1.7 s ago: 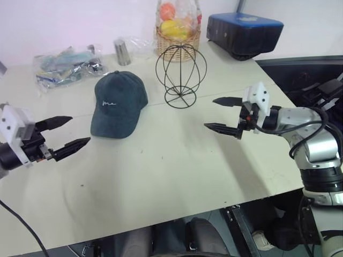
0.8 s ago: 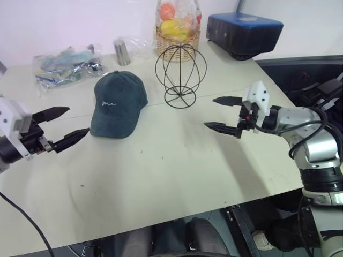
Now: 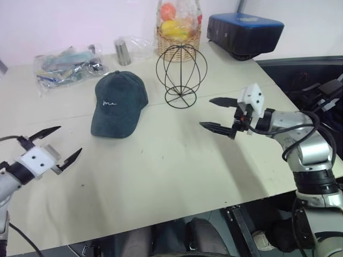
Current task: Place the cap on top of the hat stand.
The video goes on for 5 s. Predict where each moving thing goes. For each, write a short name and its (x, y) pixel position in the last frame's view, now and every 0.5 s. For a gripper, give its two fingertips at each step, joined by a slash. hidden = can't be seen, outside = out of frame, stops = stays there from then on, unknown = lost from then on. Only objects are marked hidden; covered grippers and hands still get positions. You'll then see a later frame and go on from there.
dark teal baseball cap: (118, 104) (119, 104) (121, 104) (124, 104) (124, 104) (124, 104) (119, 98) (114, 91) (106, 84) hidden hidden
left gripper: (61, 126)/(83, 148) (73, 127)/(91, 146) (83, 124)/(97, 142) (88, 116)/(101, 134) (88, 115)/(102, 133) (91, 117)/(102, 133) (91, 119)/(96, 127) (88, 115)/(91, 120) (89, 102)/(92, 105) (107, 63)/(110, 65) (125, 24)/(128, 26)

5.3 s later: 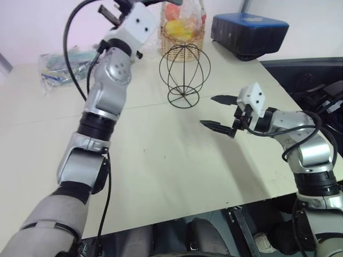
dark teal baseball cap: hidden hidden hidden (188, 0) (206, 6) (196, 12) (190, 24) (190, 37) (191, 48) (189, 57) (186, 65)
left gripper: (136, 0)/(139, 2) (156, 1)/(159, 3) (173, 0)/(176, 1) (171, 18)/(174, 20) (184, 33)/(186, 35) (178, 37)/(181, 40) (174, 49)/(176, 51) (174, 61)/(176, 63) (177, 73)/(178, 76) (178, 82)/(179, 85) (180, 87)/(181, 90)
right gripper: (210, 98)/(199, 121) (210, 97)/(199, 120) (210, 97)/(199, 120) (207, 99)/(197, 122) (207, 101)/(197, 123) (215, 105)/(205, 126) stops

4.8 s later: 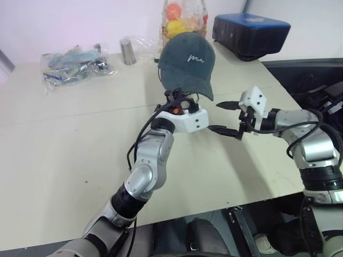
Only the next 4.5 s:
dark teal baseball cap: (186, 64) (186, 67) (185, 75) (183, 80) (182, 80) (180, 79) stops
left gripper: (179, 87)/(180, 90) (182, 87)/(183, 90) (184, 81)/(190, 104) (184, 81)/(196, 91) (126, 30)/(152, 32) (104, 33)/(131, 40) (108, 62)/(128, 76) (125, 87)/(137, 108) (130, 84)/(141, 104) (135, 81)/(146, 101)
right gripper: (215, 105)/(206, 126) (215, 102)/(207, 124) (216, 100)/(208, 121) (217, 97)/(208, 119) (217, 93)/(207, 115) (217, 92)/(206, 114) (216, 94)/(205, 115) (215, 100)/(203, 118) stops

